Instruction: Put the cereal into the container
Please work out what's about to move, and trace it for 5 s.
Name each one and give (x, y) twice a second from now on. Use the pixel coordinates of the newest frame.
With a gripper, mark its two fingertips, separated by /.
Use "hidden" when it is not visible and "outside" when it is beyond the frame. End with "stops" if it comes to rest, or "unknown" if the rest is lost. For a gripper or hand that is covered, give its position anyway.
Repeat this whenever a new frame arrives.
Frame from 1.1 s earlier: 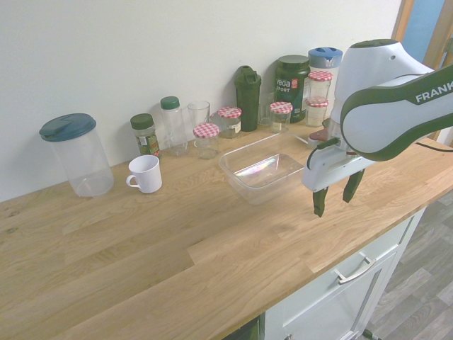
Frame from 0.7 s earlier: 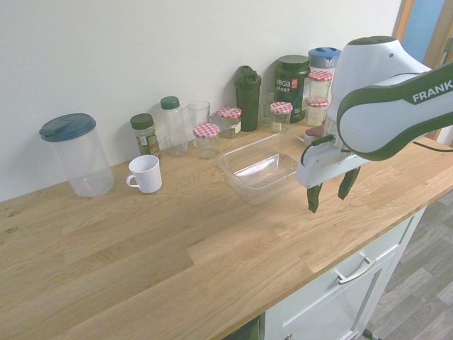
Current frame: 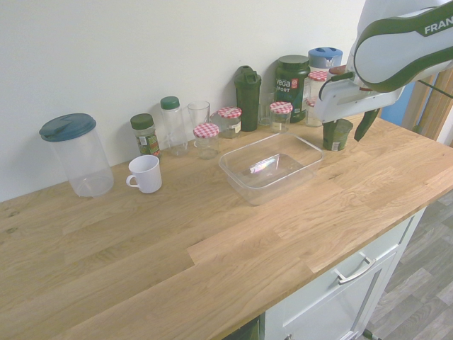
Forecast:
dark green cereal cup: (337, 135) (337, 135) (337, 135) (337, 135) (337, 134) (336, 130) (333, 113) (318, 105) (284, 122) (266, 151) (257, 162)
robot gripper: (329, 148)/(357, 140) (334, 143)/(362, 138) (333, 146)/(360, 143) (326, 145)/(352, 146) (323, 139)/(348, 141) (322, 135)/(347, 137) (319, 118)/(344, 120) (304, 111)/(330, 111) (269, 131)/(296, 127) (253, 160)/(279, 155) (244, 170)/(270, 164)

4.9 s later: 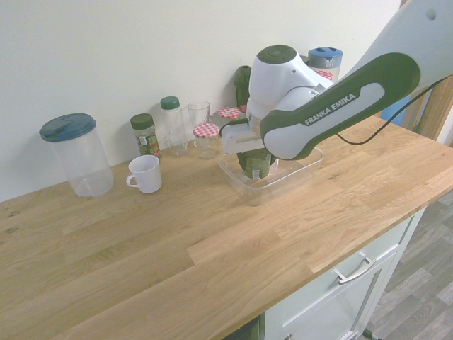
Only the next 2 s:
robot gripper: (244, 170)/(270, 164) (243, 171)/(269, 165) (242, 171)/(269, 165) (243, 172)/(271, 166) (252, 177)/(282, 168)

